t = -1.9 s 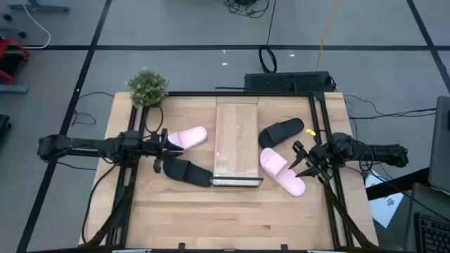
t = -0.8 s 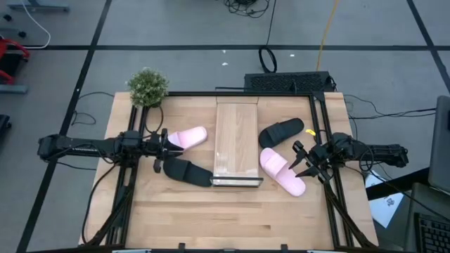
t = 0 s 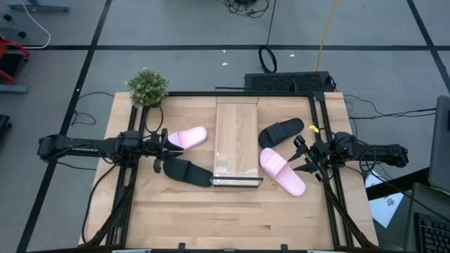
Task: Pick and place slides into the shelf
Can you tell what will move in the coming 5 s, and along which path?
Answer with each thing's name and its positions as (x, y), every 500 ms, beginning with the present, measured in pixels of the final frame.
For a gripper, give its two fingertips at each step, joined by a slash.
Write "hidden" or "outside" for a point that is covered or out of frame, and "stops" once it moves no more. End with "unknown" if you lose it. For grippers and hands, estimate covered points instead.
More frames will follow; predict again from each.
robot's left gripper: (184, 151)/(183, 154) (181, 141)/(180, 144) (150, 126)/(148, 130) (161, 117)/(161, 119) (151, 129)/(152, 129) (159, 144)/(161, 143) (163, 150)/(168, 148) (162, 149)/(167, 147) (165, 147)/(170, 144) (167, 144)/(171, 141) (171, 145)/(176, 142)
robot's right gripper: (292, 169)/(288, 161) (329, 135)/(323, 127) (338, 128)/(334, 120) (323, 126)/(320, 114) (275, 111)/(277, 100) (273, 108)/(276, 97) stops

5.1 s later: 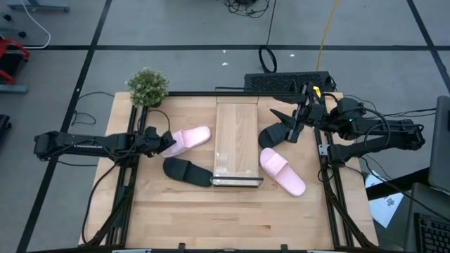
pink slide sandal: (185, 141) (189, 139) (188, 137) (181, 127) (185, 112) (214, 110) (239, 108) (237, 105) (235, 104) (239, 102) (240, 107)
robot's left gripper: (172, 145)/(176, 142) (177, 138)/(177, 138) (177, 136)/(177, 136) (171, 126)/(171, 126) (171, 114)/(171, 114) (211, 117)/(211, 117) (230, 106)/(230, 106) (227, 103)/(227, 103) (227, 101)/(227, 101) (229, 98)/(229, 98) (229, 104)/(229, 104)

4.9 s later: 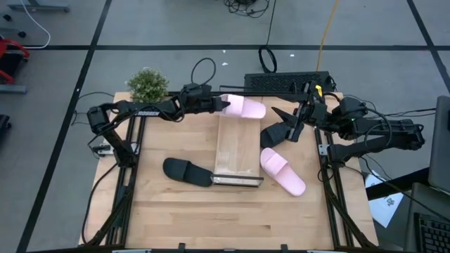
robot's left gripper: (229, 104)/(229, 104) (233, 109)/(233, 109) (229, 106)/(229, 106) (227, 105)/(230, 105) (226, 104)/(230, 104) (225, 104)/(231, 104) (226, 97)/(230, 95) (220, 82)/(222, 84) (217, 90)/(219, 94) (221, 102)/(223, 106) (221, 105)/(223, 109)
robot's right gripper: (273, 106)/(277, 95) (273, 106)/(277, 96) (272, 107)/(275, 97) (269, 109)/(272, 98) (269, 109)/(272, 98) (269, 109)/(272, 98) (268, 104)/(272, 95) (275, 112)/(279, 104) (288, 136)/(292, 130) (282, 143)/(286, 137) (282, 135)/(285, 131)

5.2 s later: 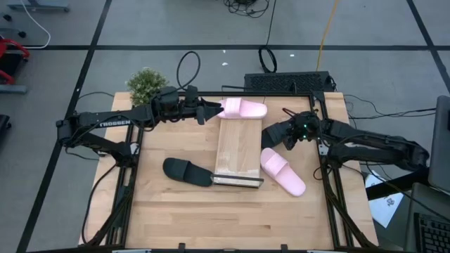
black slide sandal: (281, 133) (280, 134) (278, 134) (278, 134) (283, 130) (296, 117) (290, 115) (261, 126) (245, 131) (242, 136) (240, 139)
robot's left gripper: (221, 105)/(223, 109) (220, 106)/(223, 110) (220, 106)/(223, 109) (220, 105)/(223, 110) (220, 105)/(223, 109) (220, 105)/(223, 109) (217, 107)/(221, 110) (199, 113)/(204, 117) (170, 108)/(178, 111) (167, 106)/(174, 109) (167, 106)/(174, 109)
robot's right gripper: (280, 135)/(284, 131) (277, 138)/(281, 134) (277, 138)/(281, 134) (280, 136)/(280, 136) (287, 135)/(287, 135) (291, 121)/(291, 121) (285, 118)/(285, 118) (258, 128)/(258, 128) (242, 132)/(242, 132) (237, 137)/(237, 137) (234, 140)/(234, 140)

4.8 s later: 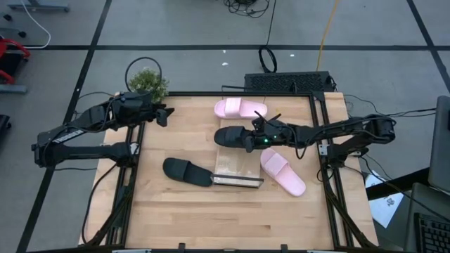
black slide sandal: (241, 138) (239, 141) (241, 141) (240, 143) (237, 146) stops
robot's right gripper: (236, 138)/(236, 138) (234, 143)/(234, 143) (235, 144)/(235, 144) (233, 144)/(233, 144) (232, 146)/(232, 146) (229, 150)/(229, 150) (229, 149)/(229, 149) (232, 148)/(232, 148) (232, 150)/(233, 149) (231, 151)/(233, 150) (231, 154)/(233, 152)

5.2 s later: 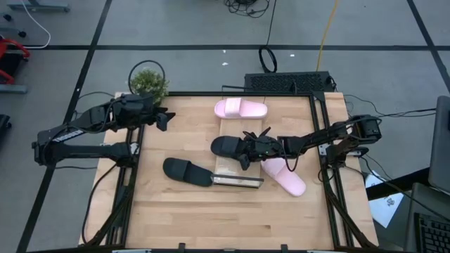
black slide sandal: (188, 172) (188, 172) (188, 172) (188, 172) (188, 172) (188, 172) (189, 172) (192, 173) (192, 169) (189, 151) (205, 148)
robot's left gripper: (168, 110)/(176, 114) (169, 112)/(176, 116) (170, 114)/(177, 119) (165, 152)/(173, 153) (171, 168)/(179, 168) (172, 169)/(180, 168) (176, 168)/(183, 167) (184, 168)/(187, 168) (185, 169)/(185, 169) (180, 142)/(180, 142) (204, 146)/(204, 146)
robot's right gripper: (231, 156)/(233, 154) (235, 153)/(237, 151) (242, 146)/(244, 144) (248, 137)/(250, 134) (248, 137)/(250, 134) (248, 137)/(249, 134) (248, 137)/(249, 134) (248, 137)/(249, 134) (248, 137)/(249, 134) (248, 133)/(250, 130) (255, 117)/(257, 114)

